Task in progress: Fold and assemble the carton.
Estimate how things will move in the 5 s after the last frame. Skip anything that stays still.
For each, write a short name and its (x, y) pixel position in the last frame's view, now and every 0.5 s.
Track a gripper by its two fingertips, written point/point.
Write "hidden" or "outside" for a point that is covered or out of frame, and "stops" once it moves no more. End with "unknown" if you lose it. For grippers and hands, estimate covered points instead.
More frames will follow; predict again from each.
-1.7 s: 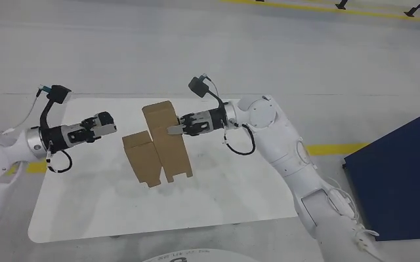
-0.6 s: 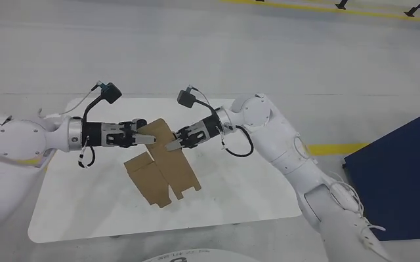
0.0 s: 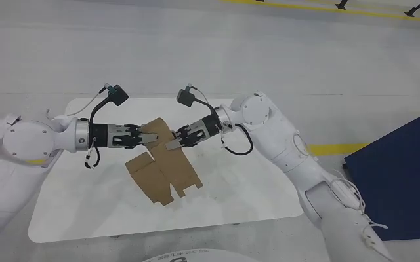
brown cardboard carton: (163, 164) (157, 153) (153, 143) (151, 136) (140, 127) (128, 118) (117, 107) (110, 98) (109, 98) (113, 99) (123, 101)
robot's left gripper: (159, 136)/(159, 137) (147, 122)/(147, 122) (148, 124)/(148, 124) (147, 107)/(147, 107) (154, 99)/(154, 99) (117, 84)/(117, 84) (102, 70)/(102, 69) (98, 60)/(98, 60) (100, 62)/(100, 61) (101, 61)/(101, 61) (98, 64)/(97, 63)
robot's right gripper: (164, 148)/(164, 147) (174, 144)/(171, 129) (168, 135)/(169, 122) (164, 144)/(165, 129) (165, 142)/(165, 129) (170, 122)/(169, 112) (158, 141)/(163, 126) (144, 148)/(149, 132) (145, 132)/(141, 118) (139, 122)/(137, 115) (141, 117)/(140, 116)

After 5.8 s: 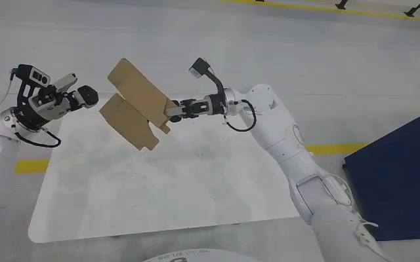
brown cardboard carton: (137, 105) (146, 105) (158, 130) (154, 136) (154, 142) (153, 149) (151, 153) (150, 153) (149, 149) (147, 144) (144, 139)
robot's left gripper: (97, 93)/(73, 75) (94, 110)/(73, 93) (112, 121)/(124, 142) (112, 127)/(112, 165) (130, 138)/(129, 171) (133, 139)/(128, 168) (124, 127)/(112, 142) (136, 132)/(127, 141) (138, 129)/(113, 128) (131, 128)/(102, 122) (142, 136)/(133, 145)
robot's right gripper: (164, 113)/(164, 113) (173, 113)/(173, 113) (180, 125)/(180, 125) (176, 130)/(176, 130) (170, 136)/(170, 136) (170, 138)/(170, 138) (171, 143)/(171, 143) (173, 144)/(173, 144) (176, 141)/(176, 141) (171, 137)/(172, 137) (167, 131)/(167, 131)

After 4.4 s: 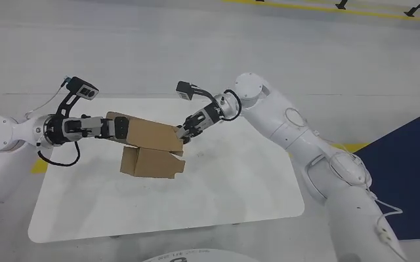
brown cardboard carton: (148, 145) (143, 138) (150, 143) (150, 143) (149, 145) (137, 127) (134, 127) (139, 140) (144, 149) (145, 154) (145, 156)
robot's left gripper: (131, 127)/(102, 122) (139, 133)/(127, 139) (146, 141)/(139, 163) (143, 143)/(134, 169) (145, 154)/(143, 159) (133, 134)/(133, 134) (130, 126)/(130, 126) (142, 153)/(142, 153) (146, 157)/(146, 157) (150, 160)/(150, 160) (150, 158)/(150, 158)
robot's right gripper: (173, 139)/(173, 139) (167, 132)/(167, 132) (171, 137)/(171, 137) (171, 135)/(171, 135) (171, 136)/(171, 136) (170, 134)/(173, 137) (175, 117)/(180, 134) (163, 103)/(169, 121) (141, 116)/(160, 132) (137, 114)/(157, 132) (132, 112)/(153, 132)

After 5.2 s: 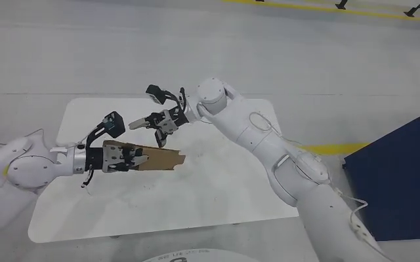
brown cardboard carton: (146, 157) (141, 141) (139, 141) (137, 137) (125, 115) (114, 107) (125, 116) (125, 115) (126, 120) stops
robot's left gripper: (150, 158)/(150, 158) (143, 146)/(143, 146) (143, 146)/(143, 146) (143, 146)/(143, 146) (123, 118)/(123, 118) (96, 106)/(96, 106) (110, 116)/(109, 116) (110, 115)/(109, 115) (119, 119)/(119, 119) (119, 119)/(119, 119) (115, 118)/(115, 118)
robot's right gripper: (129, 125)/(153, 143) (159, 88)/(165, 112) (174, 91)/(173, 113) (174, 91)/(173, 113) (171, 92)/(171, 114) (164, 91)/(178, 114) (153, 106)/(168, 122) (157, 111)/(169, 126) (147, 119)/(164, 132) (143, 119)/(162, 131) (153, 113)/(166, 127)

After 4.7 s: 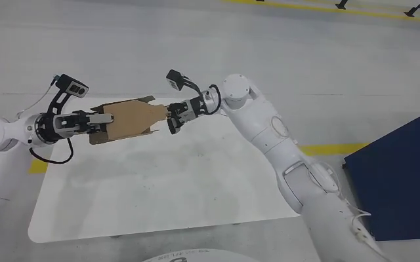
brown cardboard carton: (127, 120) (127, 120) (127, 117) (127, 113) (127, 109) (126, 108) (126, 107) (123, 109) (128, 120) stops
robot's left gripper: (116, 118)/(116, 118) (115, 118)/(115, 118) (110, 110)/(110, 110) (114, 107)/(114, 107) (119, 112)/(119, 112) (114, 109)/(113, 109) (117, 111)/(116, 110) (112, 111)/(112, 111) (123, 125)/(123, 125) (116, 112)/(116, 112) (125, 112)/(125, 111)
robot's right gripper: (151, 114)/(165, 128) (150, 119)/(164, 131) (150, 122)/(162, 133) (159, 133)/(165, 141) (148, 115)/(158, 130) (155, 119)/(161, 133) (156, 119)/(161, 135) (154, 113)/(159, 131) (160, 104)/(164, 126) (144, 126)/(157, 141) (140, 126)/(155, 142)

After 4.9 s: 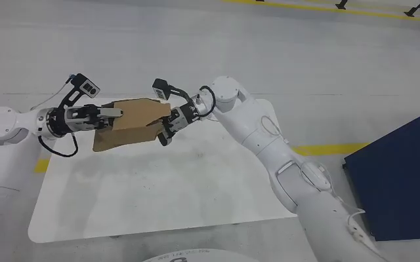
brown cardboard carton: (131, 122) (128, 122) (125, 121) (123, 117) (125, 118) (128, 119) (127, 119) stops
robot's left gripper: (125, 113)/(125, 113) (123, 110)/(123, 110) (125, 105)/(125, 104) (112, 108)/(111, 108) (110, 108)/(110, 108) (118, 113)/(118, 113) (117, 112)/(116, 111) (111, 107)/(110, 107) (118, 107)/(117, 107) stops
robot's right gripper: (141, 124)/(155, 141) (141, 128)/(155, 143) (141, 132)/(156, 146) (151, 114)/(158, 133) (151, 122)/(162, 137) (138, 123)/(154, 137) (137, 121)/(154, 137) (152, 125)/(160, 140) (150, 135)/(160, 146) (147, 128)/(158, 141) (136, 129)/(152, 141)

